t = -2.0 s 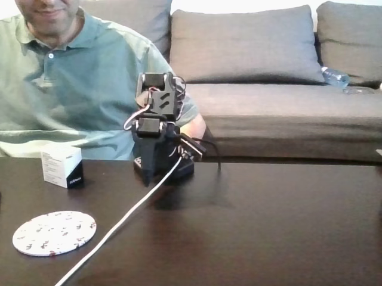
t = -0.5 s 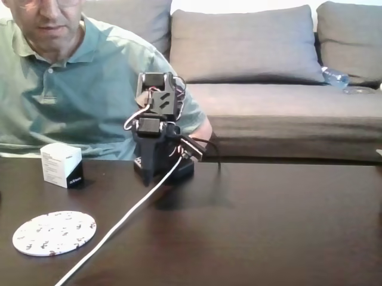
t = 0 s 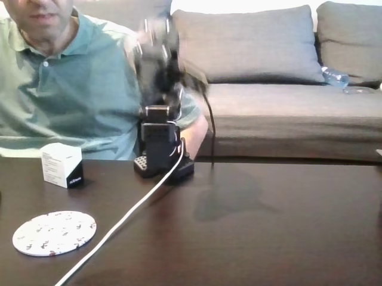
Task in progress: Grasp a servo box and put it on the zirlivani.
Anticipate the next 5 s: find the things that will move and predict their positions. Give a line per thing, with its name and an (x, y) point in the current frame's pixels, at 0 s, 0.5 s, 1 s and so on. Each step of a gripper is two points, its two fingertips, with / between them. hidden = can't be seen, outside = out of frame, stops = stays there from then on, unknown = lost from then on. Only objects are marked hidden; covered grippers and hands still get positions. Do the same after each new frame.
white and black servo box: (62, 166) (62, 166) (62, 166) (62, 166) (62, 166) (62, 166) (62, 166) (62, 166) (64, 166) (57, 123) (80, 110)
gripper: (142, 109)/(142, 109) (71, 59)/(53, 37) (91, 117)/(66, 115) (93, 124)/(69, 128) (73, 140)/(46, 148) (76, 145)/(55, 155) (76, 147)/(56, 158) (77, 160)/(58, 171) (73, 164)/(63, 170) (65, 129)/(52, 132) (88, 113)/(77, 111)

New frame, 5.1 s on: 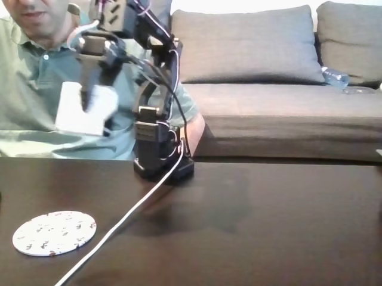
white and black servo box: (86, 110) (79, 162) (52, 181) (51, 193) (53, 211) stops
gripper: (97, 115)/(86, 113) (90, 168)/(77, 176) (64, 179)/(48, 188) (62, 192)/(47, 201) (65, 209)/(50, 220) (68, 211)/(42, 231) (76, 183)/(51, 203) (107, 107)/(104, 104) (142, 161)/(142, 160) (149, 182)/(149, 181) (145, 188)/(145, 188)

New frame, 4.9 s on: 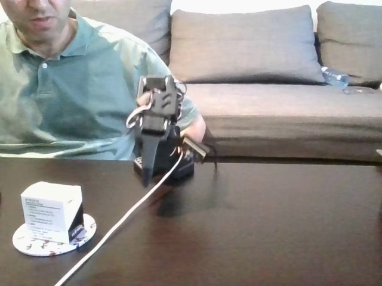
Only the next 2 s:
gripper: (147, 184)/(147, 184) (147, 191)/(147, 191) (154, 189)/(154, 189) stops

